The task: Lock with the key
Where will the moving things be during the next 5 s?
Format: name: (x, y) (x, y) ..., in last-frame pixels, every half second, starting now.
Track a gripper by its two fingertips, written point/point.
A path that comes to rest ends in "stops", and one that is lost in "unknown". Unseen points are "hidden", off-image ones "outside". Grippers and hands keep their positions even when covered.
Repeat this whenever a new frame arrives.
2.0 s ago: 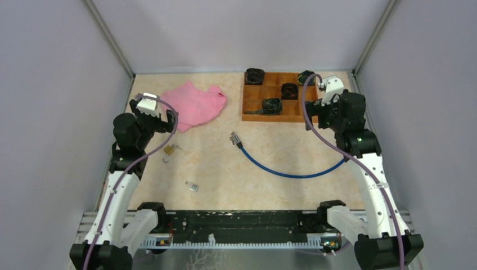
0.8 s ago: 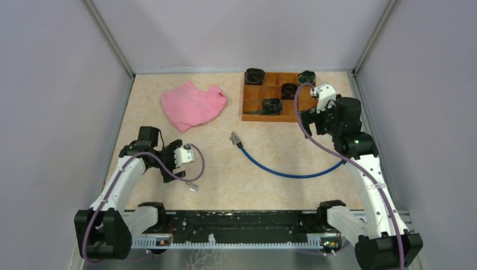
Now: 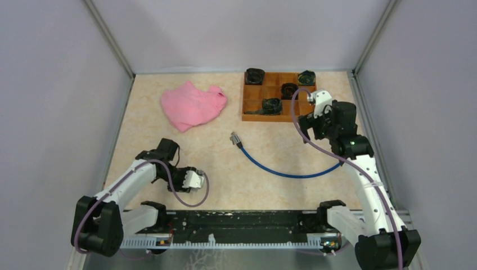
small silver padlock: hidden hidden (207, 160) (225, 145) (241, 142) (244, 143) (244, 144) (244, 144) (245, 140) (247, 127) (248, 123)
robot's left gripper: (190, 181)/(187, 191) (189, 185)/(188, 188) (198, 170)/(198, 170) (224, 144)/(224, 144) (236, 145)/(236, 145) (239, 146)/(239, 146) (239, 146)/(239, 146) (240, 146)/(240, 146) (239, 142)/(239, 149) (234, 123)/(233, 134) (241, 123)/(239, 131)
robot's right gripper: (301, 129)/(322, 119) (300, 129)/(322, 119) (291, 131)/(310, 118) (259, 131)/(265, 115) (248, 147)/(248, 135) (246, 148)/(246, 142) (246, 147)/(246, 143) (246, 147)/(246, 145) (249, 142)/(249, 140) (251, 127)/(251, 126) (252, 125)/(252, 123)

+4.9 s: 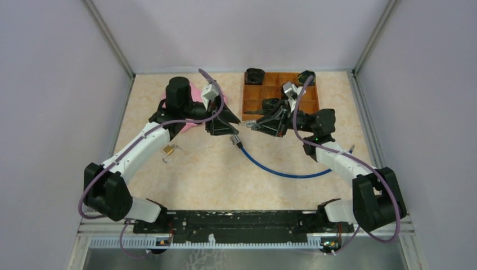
small silver padlock: (248, 123) (248, 123) (245, 127) (242, 136) (245, 140) (246, 140) (246, 140) (247, 137) (252, 115) (250, 109) (248, 109)
robot's left gripper: (240, 122)/(239, 132) (242, 123)/(242, 126) (241, 122)/(241, 122) (236, 136)/(236, 136) (240, 139)/(240, 139) (241, 139)/(241, 139) (241, 139)/(241, 139) (242, 138)/(242, 138) (231, 105)/(233, 111) (241, 99)/(241, 105) (246, 103)/(246, 105)
robot's right gripper: (252, 125)/(252, 124) (251, 125)/(251, 124) (250, 132)/(252, 121) (252, 142)/(253, 128) (247, 149)/(247, 137) (249, 149)/(249, 140) (249, 146)/(249, 142) (249, 142)/(249, 142) (253, 121)/(253, 120) (249, 113)/(250, 112) (248, 116)/(248, 115)

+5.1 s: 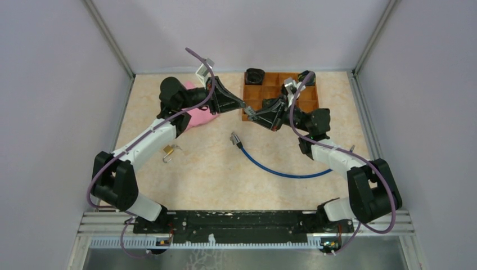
small silver padlock: (248, 110) (249, 113) (251, 117) (252, 118) (253, 121) (253, 121) (253, 122) (253, 122) (254, 121) (256, 120) (257, 118)
robot's left gripper: (246, 104)/(246, 104) (247, 108)/(247, 108) (250, 112)/(250, 112) (250, 113)/(250, 113) (251, 115)/(251, 115) (252, 115)/(252, 115) (252, 116)/(252, 116) (252, 116)/(252, 116) (252, 116)/(252, 116) (252, 116)/(252, 116) (249, 110)/(250, 116)
robot's right gripper: (248, 116)/(248, 115) (247, 121)/(248, 119) (248, 126)/(248, 125) (249, 131)/(249, 126) (249, 131)/(250, 127) (249, 130)/(250, 126) (249, 130)/(250, 125) (249, 131)/(250, 127) (250, 130)/(250, 128) (250, 129)/(251, 128) (253, 125)/(253, 123)

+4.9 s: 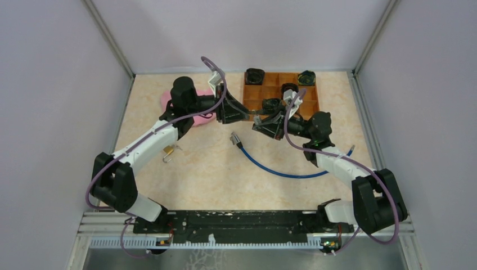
small silver padlock: (257, 119) (257, 116) (258, 117) (259, 117) (259, 118) (257, 121) (254, 126) (251, 134) stops
robot's left gripper: (249, 111)/(250, 117) (253, 114)/(253, 118) (258, 118)/(258, 121) (258, 118)/(258, 121) (258, 118)/(258, 120) (258, 119)/(258, 120) (254, 126)/(254, 126) (250, 134)/(250, 135) stops
robot's right gripper: (253, 125)/(253, 124) (253, 124)/(254, 123) (254, 123)/(254, 122) (254, 124)/(254, 123) (254, 125)/(254, 124) (253, 126)/(254, 124) (252, 131)/(255, 118) (251, 134)/(252, 124) (248, 132)/(248, 128) (248, 132)/(248, 131) (250, 138)/(252, 127)

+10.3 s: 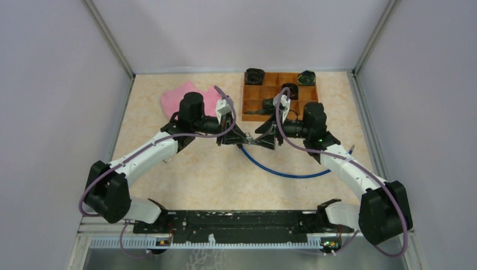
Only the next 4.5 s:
small silver padlock: (250, 139) (250, 142) (250, 144) (249, 145) (249, 145) (249, 144) (250, 145) stops
robot's left gripper: (249, 141)/(249, 141) (249, 144)/(248, 144) (248, 145)/(248, 146) (248, 146)/(248, 147) (248, 146)/(248, 147) (248, 145)/(248, 146) (248, 146)/(248, 146) stops

